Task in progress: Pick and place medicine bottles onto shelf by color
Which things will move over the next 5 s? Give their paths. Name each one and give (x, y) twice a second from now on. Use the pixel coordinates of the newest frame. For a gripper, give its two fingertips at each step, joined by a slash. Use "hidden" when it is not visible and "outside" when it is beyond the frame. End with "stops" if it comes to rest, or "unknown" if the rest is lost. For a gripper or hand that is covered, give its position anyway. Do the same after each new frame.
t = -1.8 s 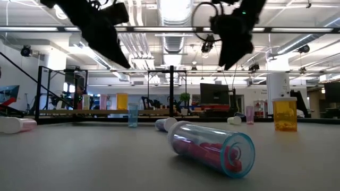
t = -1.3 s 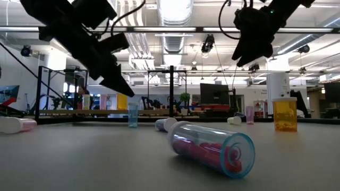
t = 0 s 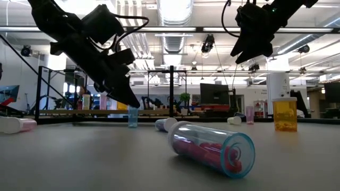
small blue pill bottle: (133, 115) (140, 102) (144, 92) (139, 95) (144, 101) stops
robot's left gripper: (134, 106)/(138, 106) (136, 104)/(138, 105) (145, 73)/(148, 71) (138, 87)/(142, 86) (145, 95)/(149, 95) (143, 96)/(146, 96) (143, 96)/(147, 96) (143, 97)/(147, 97) (143, 97)/(146, 97) (142, 97)/(147, 97) (141, 89)/(148, 88)

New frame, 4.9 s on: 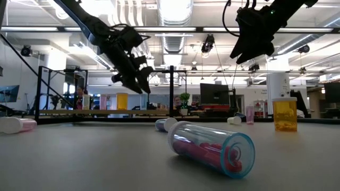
pale green pill bottle: (234, 120) (234, 120) (234, 120) (234, 120) (234, 120) (234, 120) (234, 120) (234, 120) (234, 120) (233, 116) (230, 111)
robot's left gripper: (142, 92)/(149, 92) (147, 66)/(154, 64) (137, 60)/(145, 53) (131, 61)/(141, 51) (143, 42)/(153, 27) (145, 29)/(154, 11) (147, 37)/(156, 23) (146, 43)/(156, 31) (146, 41)/(156, 28) stops
robot's right gripper: (231, 58)/(236, 63) (231, 58)/(236, 63) (231, 58)/(236, 64) (234, 74)/(244, 79) (229, 86)/(238, 89) (229, 80)/(223, 78) (226, 99)/(229, 99) (226, 117)/(234, 116) (226, 122)/(235, 122) (228, 122)/(233, 122) (226, 116)/(230, 116)

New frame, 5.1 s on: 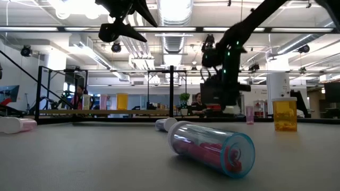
pale green pill bottle: (230, 110) hidden hidden hidden hidden hidden hidden hidden hidden (149, 49) (110, 75)
robot's left gripper: (146, 40)/(156, 28) (161, 11)/(168, 1) outside outside outside outside outside outside (172, 1)/(177, 1) (148, 37)/(153, 35) (105, 67)/(109, 66)
robot's right gripper: (223, 108)/(226, 108) (204, 32)/(208, 35) outside outside outside outside outside outside outside (209, 2)/(215, 9) (204, 16)/(210, 21)

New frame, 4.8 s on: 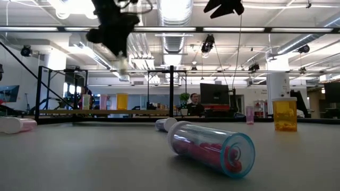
pale green pill bottle: (123, 64) (91, 90) (84, 97) (82, 98) (82, 100) (82, 101) (83, 101) (82, 101) stops
robot's left gripper: (120, 59)/(125, 57) (88, 83)/(93, 84) (87, 95)/(93, 95) (93, 91)/(96, 91) (82, 93)/(81, 93) (84, 94)/(84, 94) (83, 95)/(84, 95) (84, 95)/(84, 95) (81, 95)/(81, 95) stops

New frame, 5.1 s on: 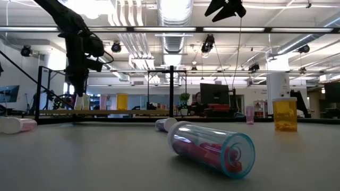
pale green pill bottle: (79, 101) (80, 101) (81, 101) (82, 101) (82, 99) (82, 98) (81, 101) (81, 101) (82, 102) (87, 104) (91, 107)
robot's left gripper: (81, 95)/(81, 95) (81, 95)/(81, 95) (82, 95)/(82, 95) (83, 94)/(84, 94) (81, 95)/(82, 94) (81, 90)/(83, 90) (81, 94)/(82, 94) (81, 94)/(82, 94) (82, 94)/(83, 94) (82, 94)/(82, 94) (87, 86)/(88, 85)

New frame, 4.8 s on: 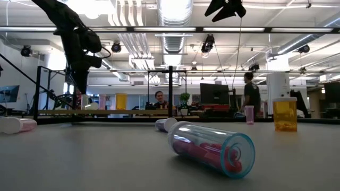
robot's left gripper: (83, 92)/(84, 92) (93, 79)/(90, 79) (96, 91)/(90, 92) (95, 97)/(88, 97) (94, 101)/(88, 102) (94, 105)/(87, 106) (93, 107)/(88, 108) (93, 107)/(89, 108) (102, 98)/(100, 98) (98, 102)/(95, 103) (98, 107)/(94, 107)

